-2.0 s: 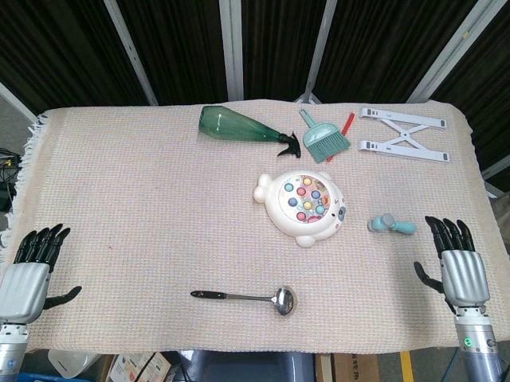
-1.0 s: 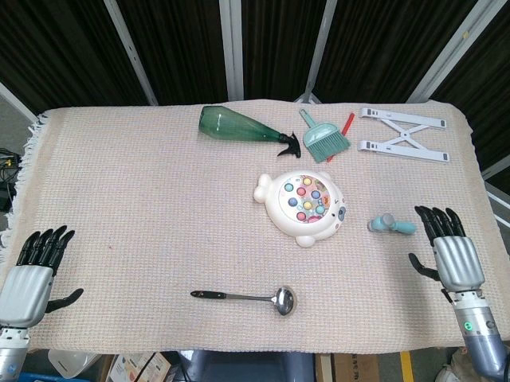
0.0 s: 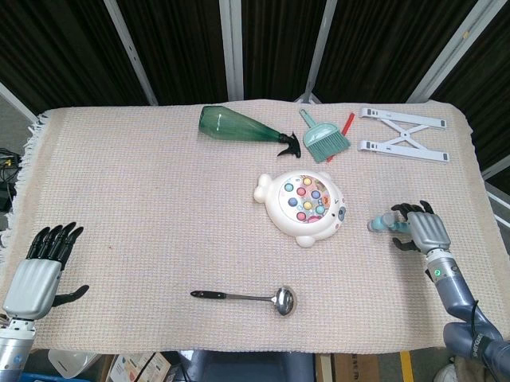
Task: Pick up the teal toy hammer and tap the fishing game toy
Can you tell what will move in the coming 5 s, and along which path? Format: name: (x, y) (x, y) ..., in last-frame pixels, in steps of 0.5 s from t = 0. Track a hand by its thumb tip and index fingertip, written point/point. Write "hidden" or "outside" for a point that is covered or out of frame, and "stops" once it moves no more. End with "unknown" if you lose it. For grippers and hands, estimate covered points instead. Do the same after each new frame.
teal toy hammer: (390, 224) (390, 224) (390, 224) (390, 224) (390, 224) (390, 224) (390, 223) (378, 217) (350, 206) (334, 202) (330, 205)
left robot hand: (88, 286)/(83, 228) (90, 285)/(85, 227) (92, 285)/(87, 227) (92, 285)/(87, 227) (93, 285)/(88, 227) (93, 285)/(88, 227) (93, 285)/(88, 227) (94, 284)/(90, 226) stops
right robot hand: (394, 238)/(391, 208) (392, 231)/(390, 212) (391, 232)/(390, 213) (390, 230)/(389, 214) (390, 229)/(390, 216) (390, 227)/(390, 216) (389, 226)/(390, 215) (378, 221)/(378, 209) (351, 210)/(349, 197) (335, 206)/(331, 193) (332, 208)/(328, 196)

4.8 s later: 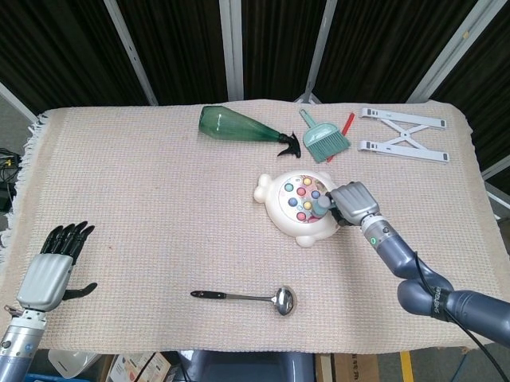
teal toy hammer: (331, 205) (330, 205) (323, 202) (320, 199) (338, 198) (371, 213) (380, 219) (382, 223) (385, 227) (385, 224) (384, 221)
right robot hand: (332, 208)/(328, 197) (331, 208)/(327, 196) (325, 206)/(320, 193) (322, 204)/(316, 190) (338, 202)/(334, 190) (372, 217)/(368, 205) (379, 224)/(378, 212) (382, 228)/(381, 215) (390, 237)/(383, 219) (389, 233)/(382, 214) (388, 229)/(379, 204)

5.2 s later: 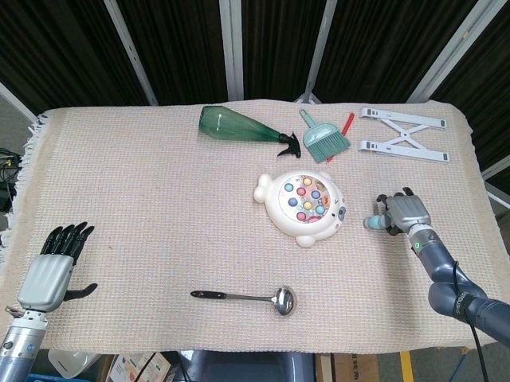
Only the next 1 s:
robot's right hand: (388, 215) (386, 213) (385, 204)

